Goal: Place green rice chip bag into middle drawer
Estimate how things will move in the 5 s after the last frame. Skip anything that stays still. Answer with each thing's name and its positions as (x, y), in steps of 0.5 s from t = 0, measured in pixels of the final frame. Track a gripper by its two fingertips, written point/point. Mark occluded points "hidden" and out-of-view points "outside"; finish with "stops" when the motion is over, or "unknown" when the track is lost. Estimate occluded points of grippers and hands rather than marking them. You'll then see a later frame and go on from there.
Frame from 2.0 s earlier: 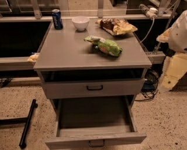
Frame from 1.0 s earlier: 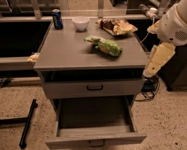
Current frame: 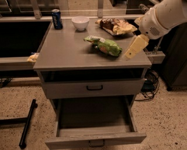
green rice chip bag: (104, 46) (104, 46) (104, 46) (104, 46) (104, 46) (104, 46) (103, 45) (105, 47) (110, 48) (114, 52) (117, 60)
robot gripper: (124, 59)/(125, 51) (118, 55)/(119, 48) (112, 54)/(112, 46) (105, 54)/(106, 46) (102, 55)/(104, 47) (102, 56)/(103, 48) (104, 56)/(105, 48) (108, 55)/(109, 48) (115, 56)/(115, 49) (122, 60)/(122, 50) (127, 68)/(127, 56)

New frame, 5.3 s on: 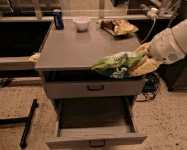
green rice chip bag: (119, 65) (120, 83) (121, 100) (121, 112) (122, 113) (116, 114) (108, 117) (107, 117) (104, 118) (103, 118) (102, 117)
robot gripper: (131, 73)/(130, 59) (131, 90)/(130, 76) (132, 107)/(129, 93) (132, 119)/(129, 105) (132, 119)/(129, 105) (126, 120)/(123, 107) (117, 123)/(115, 110) (116, 123)/(114, 110) (113, 124)/(112, 112) (112, 124)/(111, 112) (111, 122)/(109, 111)

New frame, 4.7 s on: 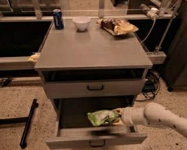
green rice chip bag: (103, 117) (102, 117) (101, 116) (100, 115) (100, 114) (101, 114) (103, 116) stops
robot gripper: (112, 123)/(110, 111) (110, 122)/(109, 111) (108, 121)/(107, 110) (107, 119)/(106, 109) (107, 118)/(106, 108) (107, 118)/(107, 107) (106, 120)/(107, 105) (108, 125)/(109, 100) (109, 128)/(112, 98) (118, 127)/(119, 101) (129, 122)/(130, 106)

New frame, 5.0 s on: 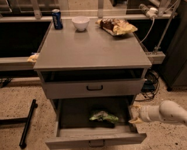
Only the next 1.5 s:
robot gripper: (129, 122)/(130, 106) (136, 117)/(137, 106) (144, 113)/(143, 106) (149, 110)/(148, 106)

